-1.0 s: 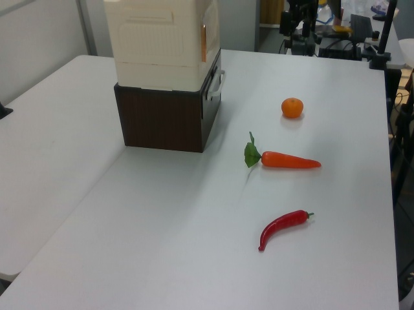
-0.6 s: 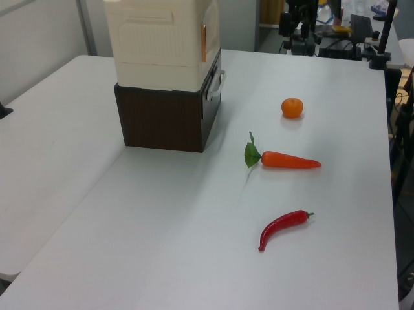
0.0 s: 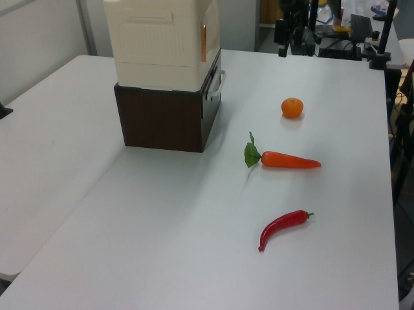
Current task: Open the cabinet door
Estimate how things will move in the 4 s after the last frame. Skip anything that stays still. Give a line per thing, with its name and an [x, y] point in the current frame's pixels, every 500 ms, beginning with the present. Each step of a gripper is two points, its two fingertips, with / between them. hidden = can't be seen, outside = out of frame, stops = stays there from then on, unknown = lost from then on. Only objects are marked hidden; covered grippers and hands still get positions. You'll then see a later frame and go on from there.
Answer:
cream cabinet door: [209, 27] [209, 27] [209, 27] [209, 27] [209, 27] [222, 29] [239, 27] [249, 23] [253, 21]
gripper: [296, 46]/[282, 57] [265, 48]/[253, 57] [224, 39]/[211, 46] [208, 39]/[201, 43] [205, 41]/[203, 43] [232, 41]/[230, 42] [290, 41]/[283, 47] [316, 30]/[304, 37] [307, 32]/[293, 41]

